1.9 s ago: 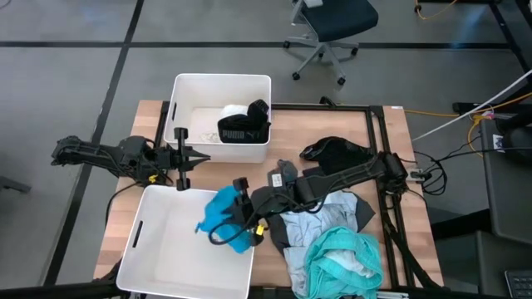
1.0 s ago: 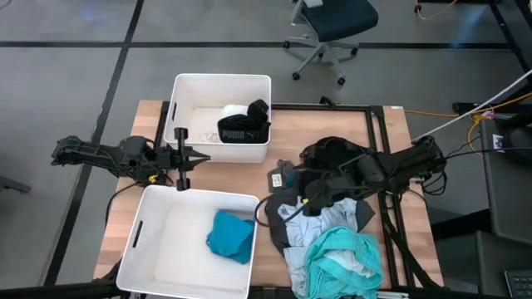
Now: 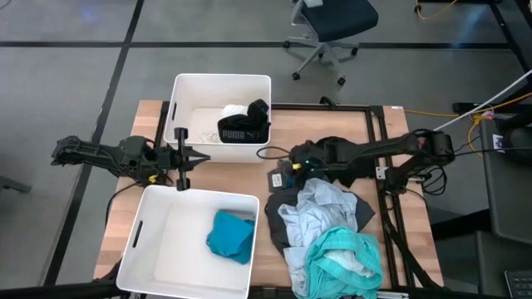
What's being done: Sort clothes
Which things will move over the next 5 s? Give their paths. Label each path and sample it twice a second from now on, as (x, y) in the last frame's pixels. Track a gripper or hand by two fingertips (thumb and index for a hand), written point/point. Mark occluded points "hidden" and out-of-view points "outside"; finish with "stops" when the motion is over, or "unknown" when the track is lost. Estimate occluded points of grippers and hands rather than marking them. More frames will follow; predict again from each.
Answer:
gray sock with white tag: (282, 175) (281, 175) (280, 171) (279, 157) (278, 141) (268, 156) (249, 197) (242, 207) (235, 217) stops
robot's right gripper: (287, 173)/(292, 161) (286, 179)/(290, 169) (289, 170)/(289, 169) (288, 148)/(288, 147) (287, 122)/(287, 121) (269, 146)/(269, 145) (247, 194)/(247, 193) (236, 207)/(235, 206) (237, 211)/(236, 207) (272, 206)/(269, 190) (297, 200)/(297, 186)

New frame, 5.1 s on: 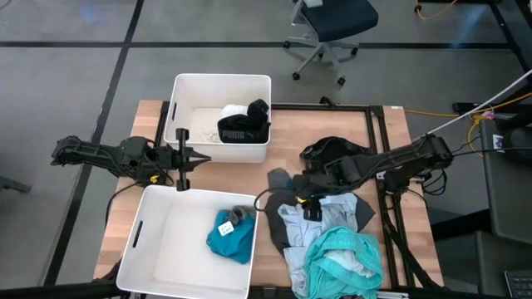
turquoise shorts: (343, 264) (343, 264) (343, 264) (344, 258) (346, 252) (319, 237) (293, 222) (267, 206) (240, 204) (224, 220) (223, 225)
robot's right gripper: (300, 203)/(300, 189) (326, 229)/(330, 215) (332, 256)/(335, 241) (330, 252)/(332, 237) (337, 231)/(337, 230) (314, 222)/(314, 221) (293, 200)/(294, 200) (262, 184)/(262, 183) (244, 174)/(245, 173) (236, 193)/(236, 192) (211, 205)/(211, 204)

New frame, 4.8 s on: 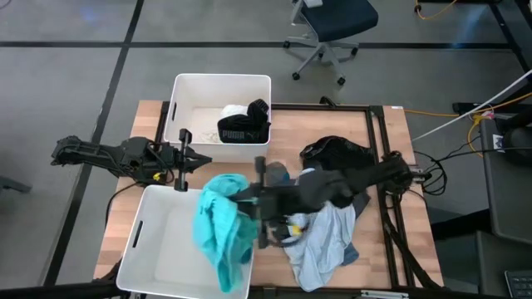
turquoise shorts: (224, 226) (221, 224) (217, 223) (211, 230) (205, 240) stops
light blue shirt: (317, 226) (317, 226) (317, 226) (317, 226) (317, 226) (317, 226) (317, 226) (316, 225) (316, 224) (311, 219) (295, 208)
robot's right gripper: (219, 201)/(219, 200) (209, 209)/(209, 209) (226, 222)/(224, 208) (273, 229)/(272, 210) (311, 241)/(315, 223) (334, 223)/(342, 208) (330, 220)/(336, 206) (310, 214)/(314, 200) (314, 207)/(315, 201) (307, 196)/(307, 196) (294, 190)/(294, 189)

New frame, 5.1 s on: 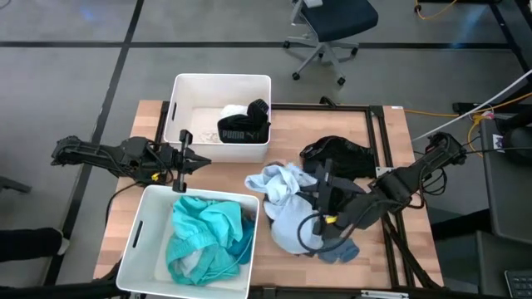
light blue shirt: (292, 206) (276, 198) (266, 187) (249, 195) (228, 212) (225, 221) (232, 223) stops
human hand: outside outside outside (51, 136)/(63, 140) (35, 95)/(48, 99) outside outside outside outside outside outside
robot's right gripper: (292, 189)/(292, 188) (288, 183)/(288, 181) (283, 162)/(283, 160) (275, 164)/(275, 162) (222, 196)/(221, 194) (216, 205)/(216, 204) (224, 224)/(223, 218) (247, 222)/(243, 204) (289, 205)/(290, 189) (277, 213)/(276, 200) (263, 221)/(262, 204)

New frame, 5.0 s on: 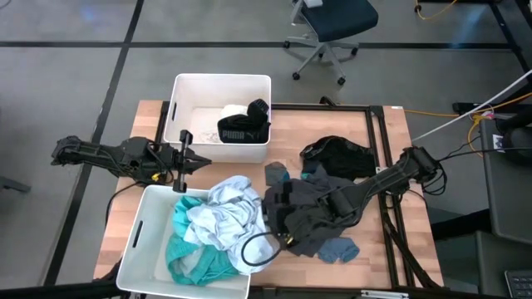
turquoise shorts: (205, 240) (204, 240) (201, 241) (199, 242) (199, 242) (198, 242) (196, 242) (191, 242) (188, 242) stops
light blue shirt: (232, 223) (227, 225) (221, 229) (219, 233) (219, 236) (218, 236) (217, 236) (214, 238) (212, 238) (210, 239) (206, 240)
robot's left gripper: (212, 162)/(212, 162) (212, 162)/(212, 162) (212, 162)/(212, 162) (227, 174)/(227, 174) (238, 195)/(238, 195) (235, 220)/(235, 220) (218, 220)/(218, 220) (209, 225)/(209, 225) (207, 226)/(207, 226) (229, 206)/(229, 206) (237, 212)/(237, 212)
robot's right gripper: (263, 221)/(262, 204) (242, 225)/(240, 209) (237, 233)/(235, 216) (294, 233)/(294, 216) (310, 221)/(314, 207) (312, 216)/(317, 203) stops

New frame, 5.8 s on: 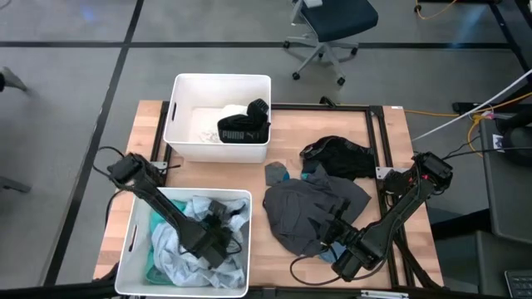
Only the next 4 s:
robot's left gripper: (216, 222)/(216, 222) (215, 213)/(215, 213) (231, 209)/(231, 209) (225, 197)/(225, 197) stops
robot's right gripper: (309, 218)/(315, 204) (309, 218)/(315, 205) (310, 221)/(316, 207) (302, 242)/(304, 227) (295, 254)/(293, 239) (300, 239)/(296, 227) (301, 236)/(300, 233) (300, 234)/(300, 234) (301, 219)/(301, 219)

